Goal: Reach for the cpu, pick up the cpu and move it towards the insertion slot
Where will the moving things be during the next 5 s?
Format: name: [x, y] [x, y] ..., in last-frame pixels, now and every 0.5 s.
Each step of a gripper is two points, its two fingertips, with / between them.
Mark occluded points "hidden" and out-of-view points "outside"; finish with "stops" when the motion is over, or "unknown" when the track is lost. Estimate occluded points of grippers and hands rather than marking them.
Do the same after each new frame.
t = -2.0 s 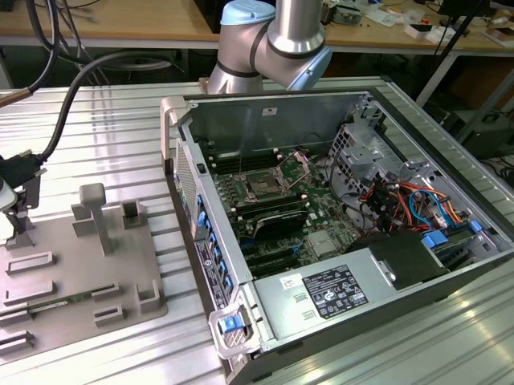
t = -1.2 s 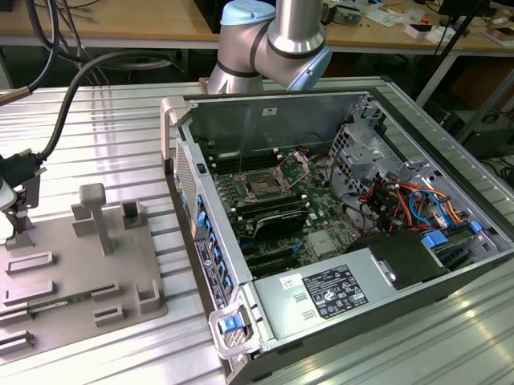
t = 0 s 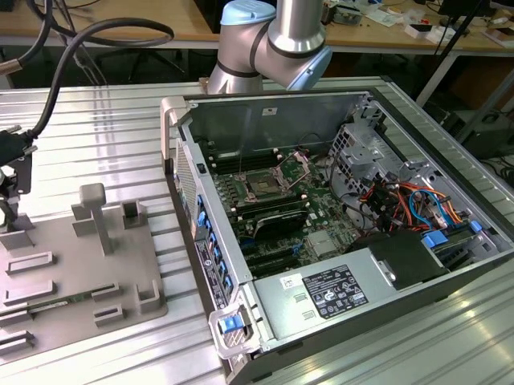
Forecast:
black two-finger gripper: [0, 228]/[11, 220] [0, 225]/[10, 217] [0, 222]/[8, 215] [0, 220]/[7, 213] [0, 218]/[5, 211] [0, 215]/[4, 208] [0, 213]/[3, 206] [0, 211]/[2, 203] [0, 209]/[2, 201] [0, 206]/[1, 199] [0, 203]/[0, 196]

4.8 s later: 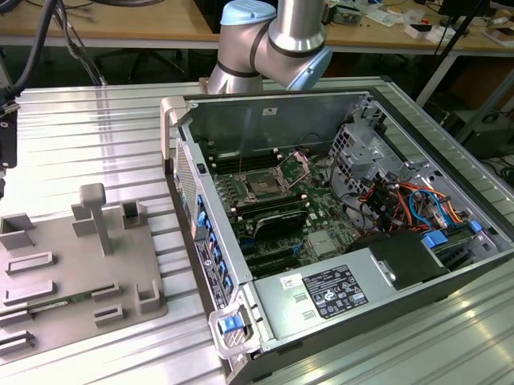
silver square CPU: hidden hidden hidden hidden hidden [0, 179] [2, 174] [6, 173] [15, 172] [24, 171] [34, 169]
black two-finger gripper: [0, 204]/[0, 197] [0, 201]/[0, 194] [0, 199]/[0, 192] [0, 198]/[0, 191] [0, 196]/[20, 189] [0, 191]/[31, 185] [0, 186]/[33, 180] [0, 185]/[39, 178] [0, 183]/[48, 177] [1, 182]/[57, 176] [3, 181]/[66, 175]

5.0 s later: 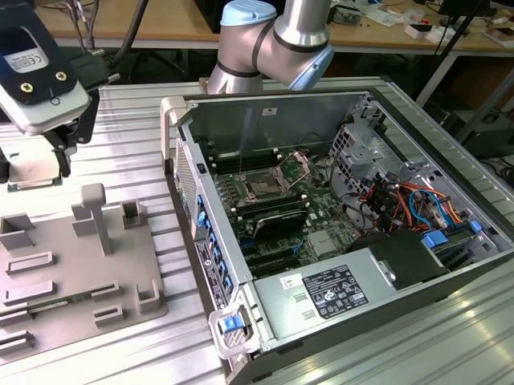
silver square CPU: [34, 169] [42, 169] [46, 168] [48, 168] [52, 167] [52, 164] [51, 160] [59, 160] [67, 159] stops
black two-finger gripper: [3, 181]/[66, 175] [12, 180]/[73, 174] [16, 179]/[77, 173] [18, 179]/[79, 172] [22, 178]/[83, 172] [23, 176]/[84, 170] [21, 172]/[83, 166] [29, 171]/[90, 165] [38, 170]/[97, 164] stops

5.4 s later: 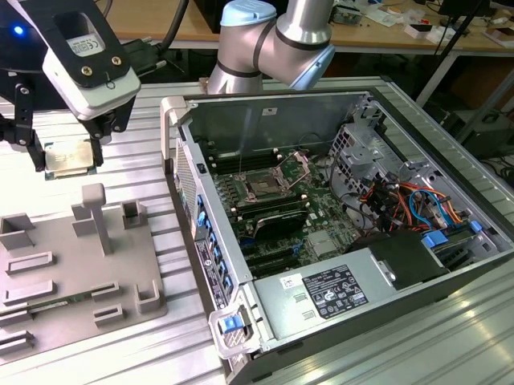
silver square CPU: [69, 159] [76, 158] [81, 158] [90, 157] [100, 156] [107, 155] [116, 154] [122, 153] [127, 153] [131, 152] [135, 152]
black two-finger gripper: [40, 170]/[99, 164] [47, 169]/[104, 164] [53, 168]/[110, 163] [62, 167]/[117, 162] [72, 166]/[127, 160] [81, 165]/[134, 160] [89, 164]/[142, 159] [95, 164]/[147, 158] [101, 163]/[152, 158] [106, 163]/[157, 158] [110, 163]/[161, 157]

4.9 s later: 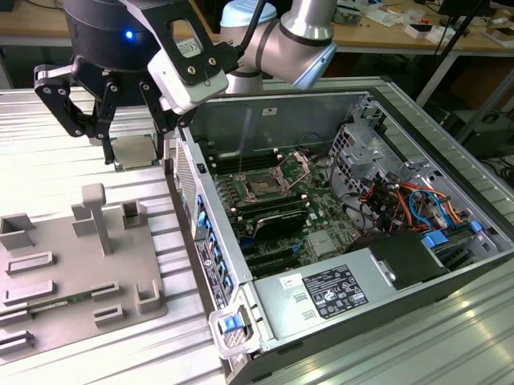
silver square CPU: [134, 152] [138, 152] [142, 152] [148, 152] [153, 151] [158, 151] [163, 151] [169, 150] [174, 149] [179, 149] [185, 148]
black two-finger gripper: [109, 163]/[160, 157] [113, 162]/[163, 157] [118, 162]/[167, 156] [123, 161]/[172, 156] [128, 161]/[176, 155] [133, 161]/[181, 155] [139, 160]/[186, 155] [144, 160]/[191, 154] [149, 159]/[196, 153] [155, 159]/[201, 153] [161, 158]/[207, 153]

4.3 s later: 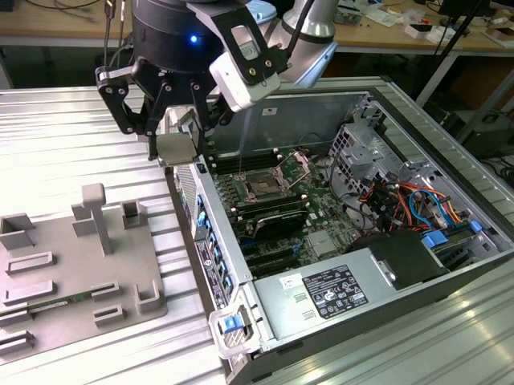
silver square CPU: [177, 149] [182, 149] [188, 148] [193, 147] [199, 147] [203, 146] [208, 146] [212, 146] [215, 145] [220, 145] [226, 144]
black two-finger gripper: [153, 159]/[199, 153] [159, 158]/[205, 153] [165, 157]/[210, 152] [171, 157]/[215, 152] [176, 156]/[220, 151] [181, 156]/[225, 151] [186, 156]/[229, 150] [190, 155]/[232, 150] [194, 155]/[236, 149] [199, 154]/[240, 149] [205, 154]/[246, 149]

